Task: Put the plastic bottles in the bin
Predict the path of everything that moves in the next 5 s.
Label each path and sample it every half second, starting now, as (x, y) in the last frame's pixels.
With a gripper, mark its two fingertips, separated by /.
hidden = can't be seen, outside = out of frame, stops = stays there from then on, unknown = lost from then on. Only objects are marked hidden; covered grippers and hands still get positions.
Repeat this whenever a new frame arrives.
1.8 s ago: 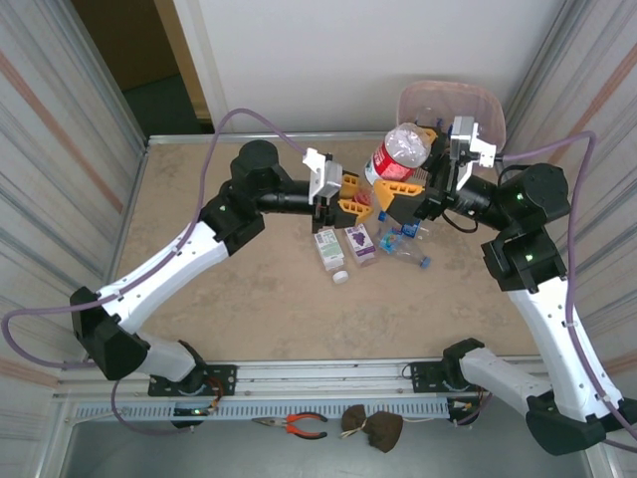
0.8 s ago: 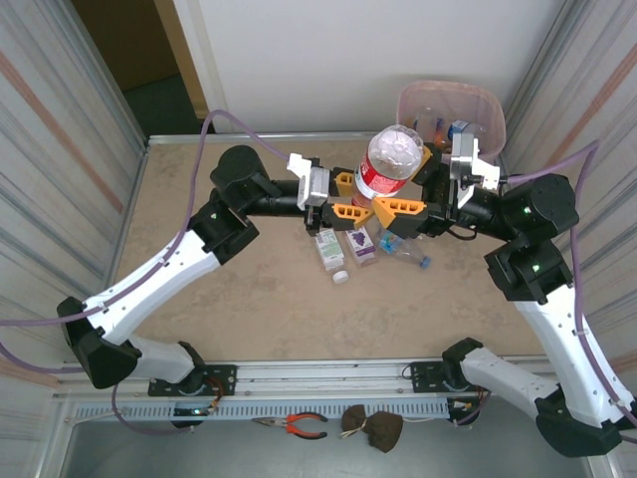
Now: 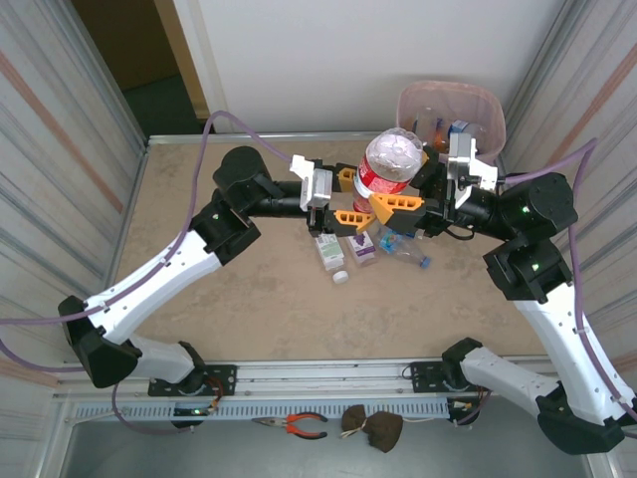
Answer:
large clear bottle with red label: (386, 169) (404, 129) (423, 97) (451, 92) (455, 109) (442, 132) hidden hidden hidden hidden hidden
robot's left gripper: (377, 190)/(375, 218) (360, 187)/(362, 227) (347, 194)/(351, 233) (343, 195)/(349, 234) (343, 197)/(348, 235) (343, 199)/(349, 236) (342, 198)/(349, 234) (342, 195)/(352, 230) (342, 194)/(360, 215) (336, 205)/(356, 217) (339, 209)/(357, 219)
robot's right gripper: (375, 194)/(381, 161) (380, 173)/(392, 144) (420, 101)/(439, 93) (449, 84)/(466, 85) (445, 130)/(461, 133) (436, 155)/(453, 157) (434, 150)/(462, 153) (446, 128)/(481, 131) (455, 124)/(486, 126) (451, 116)/(458, 118) (438, 149)/(442, 150)

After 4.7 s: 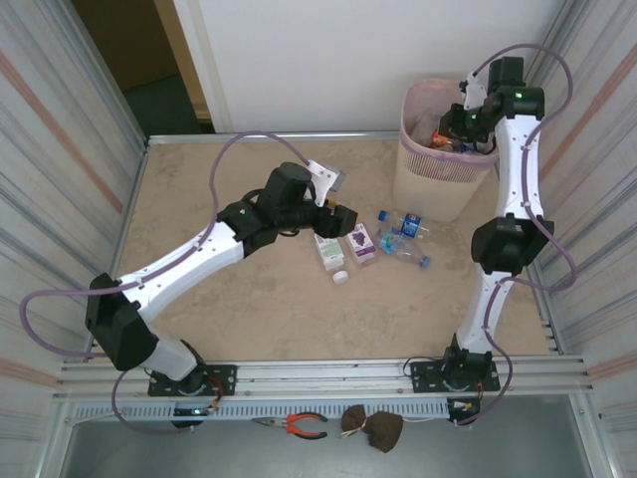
bottle with green and white label: (330, 253) (330, 253) (330, 253) (330, 253) (330, 253) (330, 253) (328, 256) (324, 259) (321, 260) (332, 240) (351, 216)
robot's left gripper: (337, 207)/(357, 218) (338, 209)/(357, 219) (334, 214)/(353, 221) (327, 224)/(346, 228) (317, 230)/(339, 230) (314, 242)/(339, 239) (314, 252)/(340, 247) (309, 267)/(336, 263) (310, 269)/(332, 266) (324, 241)/(346, 243) (346, 213)/(363, 230)
robot's right gripper: (441, 131)/(445, 132) (440, 152)/(444, 153) (442, 152)/(445, 153) (454, 159)/(459, 159) (458, 132)/(472, 134) (477, 105)/(495, 107) (483, 102)/(501, 104) (481, 103)/(499, 105) (475, 104)/(492, 106) (452, 119)/(469, 120) (405, 138)/(425, 135)

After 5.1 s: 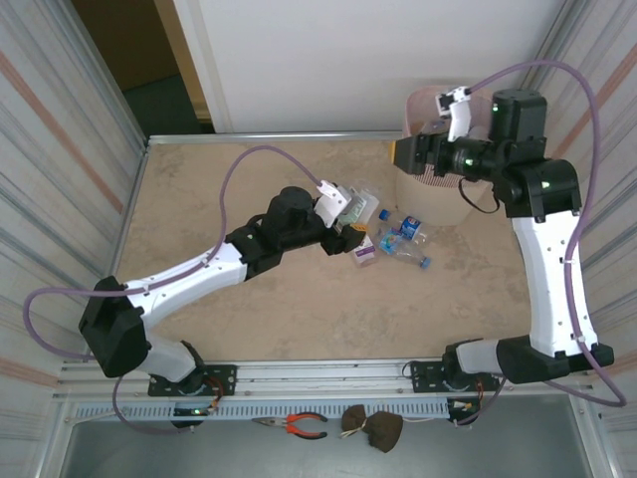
bottle with green and white label: (354, 211) (357, 211) (359, 207) (366, 196) (407, 148) (440, 122) (445, 128) (442, 138) (436, 142) hidden hidden
robot's left gripper: (350, 210)/(365, 229) (354, 205)/(366, 228) (355, 198)/(369, 222) (354, 196)/(369, 222) (349, 184)/(366, 214) (348, 185)/(366, 215) (349, 187)/(366, 216) (349, 187)/(367, 216) (348, 190)/(365, 219) stops
robot's right gripper: (392, 147)/(412, 143) (371, 178)/(394, 175) (364, 196)/(383, 193) (365, 194)/(378, 192) (416, 144)/(431, 145) (456, 104)/(472, 108) (449, 123)/(464, 127) (438, 145)/(453, 147) (424, 149)/(439, 149) (423, 167)/(437, 167) (423, 160)/(443, 160)

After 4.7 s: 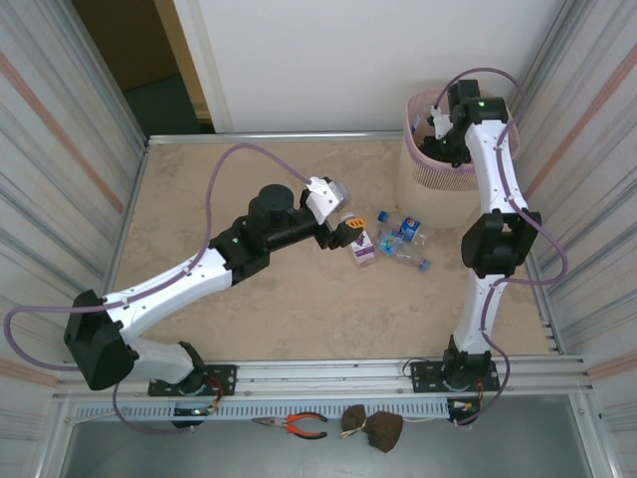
robot's left gripper: (347, 193)/(365, 221) (347, 193)/(365, 221) (346, 196)/(364, 222) (347, 202)/(366, 221) (343, 214)/(366, 224) (336, 221)/(360, 221) (336, 237)/(363, 233) (343, 242)/(369, 236) (340, 243)/(367, 237) (342, 240)/(370, 234) (340, 250)/(367, 244)
robot's right gripper: (423, 167)/(438, 167) (428, 150)/(450, 151) (440, 113)/(450, 114) (419, 118)/(424, 119) (419, 124)/(424, 125) (447, 97)/(455, 99) (469, 104)/(478, 105) (475, 105)/(484, 106) stops

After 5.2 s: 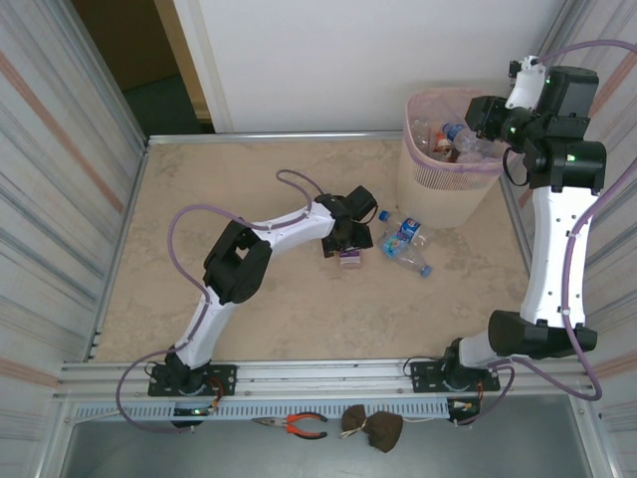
bottle with purple grape label: (349, 241) (346, 243) (347, 237) (360, 203) (381, 179) (396, 165) (410, 150) (425, 135) (461, 108) stops
robot's left gripper: (337, 252)/(363, 246) (333, 257)/(360, 254) (335, 260)/(357, 261) (348, 225)/(370, 229) (371, 198)/(389, 210) (380, 192)/(397, 206) (380, 191)/(397, 206) (366, 165)/(388, 185) (358, 176)/(380, 195) (351, 177)/(374, 195) (345, 181)/(368, 198)
robot's right gripper: (472, 106)/(482, 108) (472, 109)/(481, 110) (469, 109)/(478, 111) (445, 131)/(459, 133) (409, 151)/(428, 153) (394, 160)/(411, 162) (389, 164)/(400, 165) (426, 126)/(438, 130) (477, 92)/(483, 105) (476, 97)/(475, 113) (480, 95)/(478, 123)

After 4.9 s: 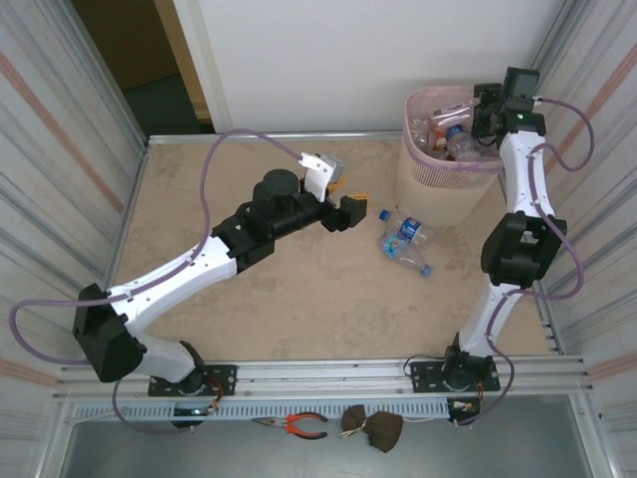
robot's left gripper: (345, 181)/(368, 199) (345, 181)/(368, 198) (345, 182)/(368, 198) (344, 181)/(367, 196) (344, 181)/(367, 196) (343, 181)/(367, 197) (328, 182)/(352, 195) (306, 190)/(330, 200) (296, 193)/(321, 203) (291, 193)/(316, 202) (287, 193)/(313, 201)
robot's right gripper: (478, 95)/(476, 120) (497, 99)/(496, 129) (481, 78)/(479, 98) (465, 82)/(464, 100) (471, 79)/(472, 98) (461, 98)/(474, 110) (402, 188)/(422, 180) (393, 242)/(409, 229) (385, 251)/(404, 235) (377, 246)/(395, 229) (378, 250)/(395, 231)

